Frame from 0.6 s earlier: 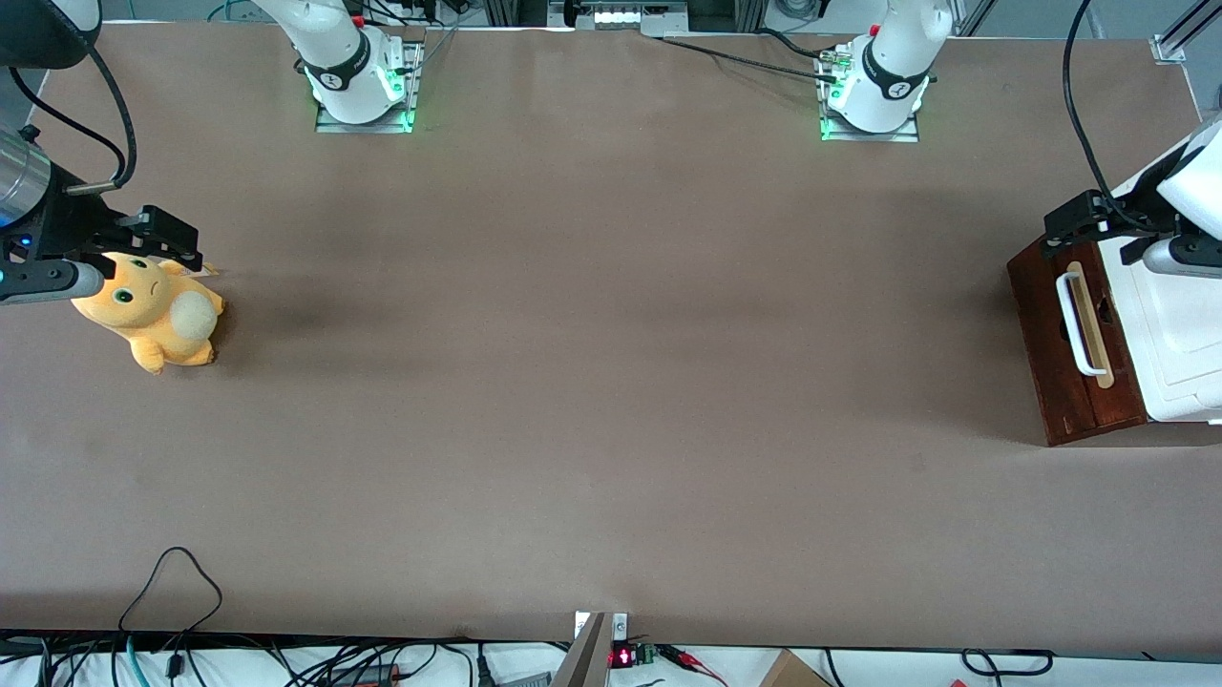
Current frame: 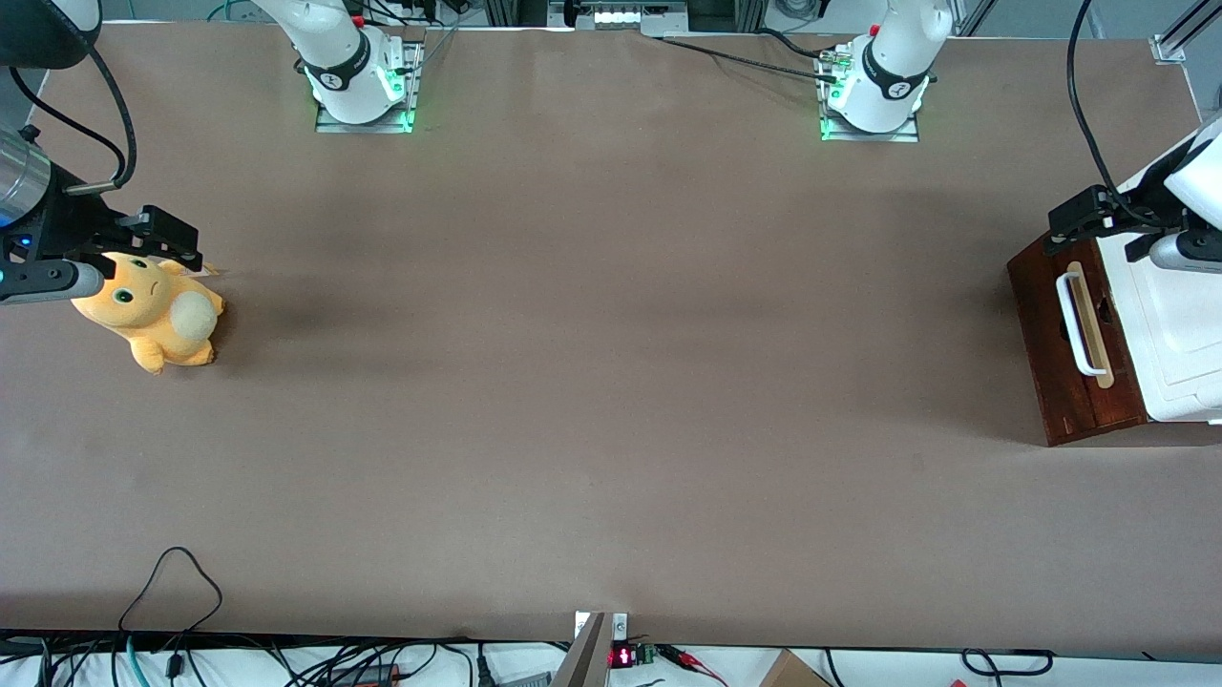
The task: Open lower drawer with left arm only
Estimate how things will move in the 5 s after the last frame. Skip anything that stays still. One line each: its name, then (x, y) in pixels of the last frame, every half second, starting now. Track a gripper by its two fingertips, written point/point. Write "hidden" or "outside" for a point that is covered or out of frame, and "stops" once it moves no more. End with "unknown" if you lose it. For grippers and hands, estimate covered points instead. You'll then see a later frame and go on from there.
gripper: (1048, 248)/(1125, 255) (1043, 244)/(1119, 251) (1052, 259)/(1137, 258) (1038, 287)/(1120, 268) (1028, 287)/(1080, 261) (1046, 314)/(1087, 295) (1058, 322)/(1093, 305) (1077, 323)/(1102, 312) (1083, 325)/(1101, 317) stops

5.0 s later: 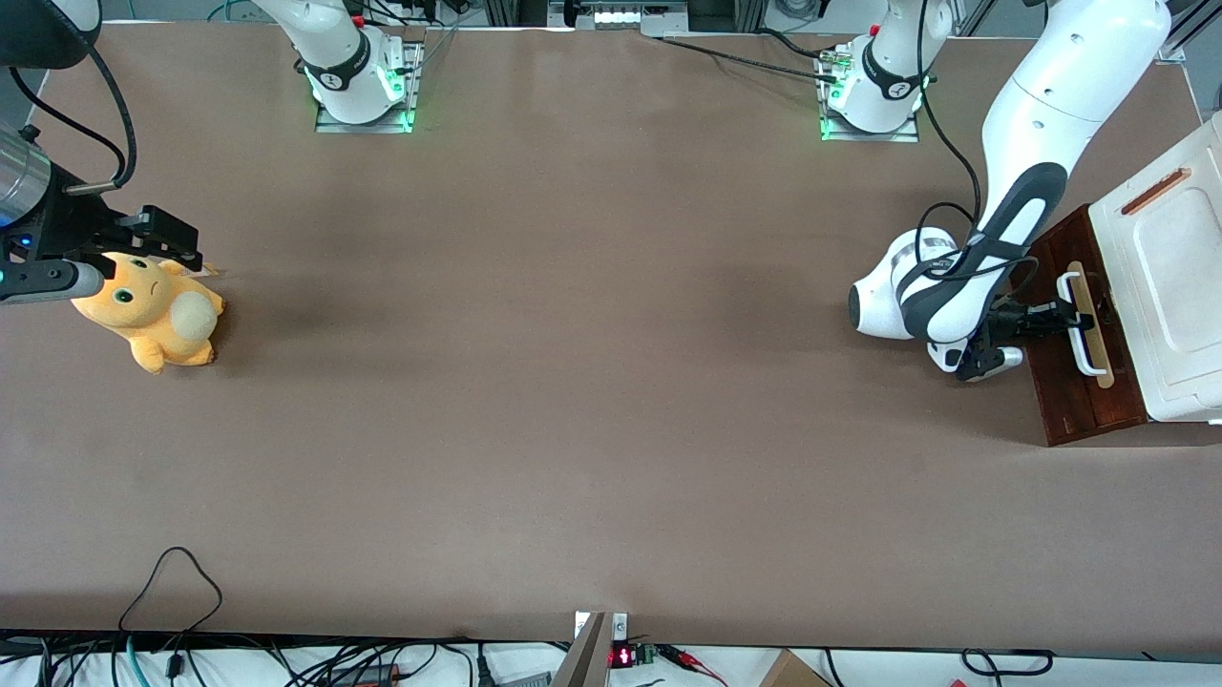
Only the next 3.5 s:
dark wooden drawer with white handle: (1127, 324) (1101, 326) (1076, 328) (1065, 328) stops
gripper: (1087, 326)/(1096, 323) (1056, 331)/(1064, 327) (1021, 334)/(1029, 330) (1007, 342)/(1034, 331) (980, 339)/(1033, 322) (966, 303)/(1040, 288) (1003, 267)/(1075, 259) (1007, 255)/(1081, 253)

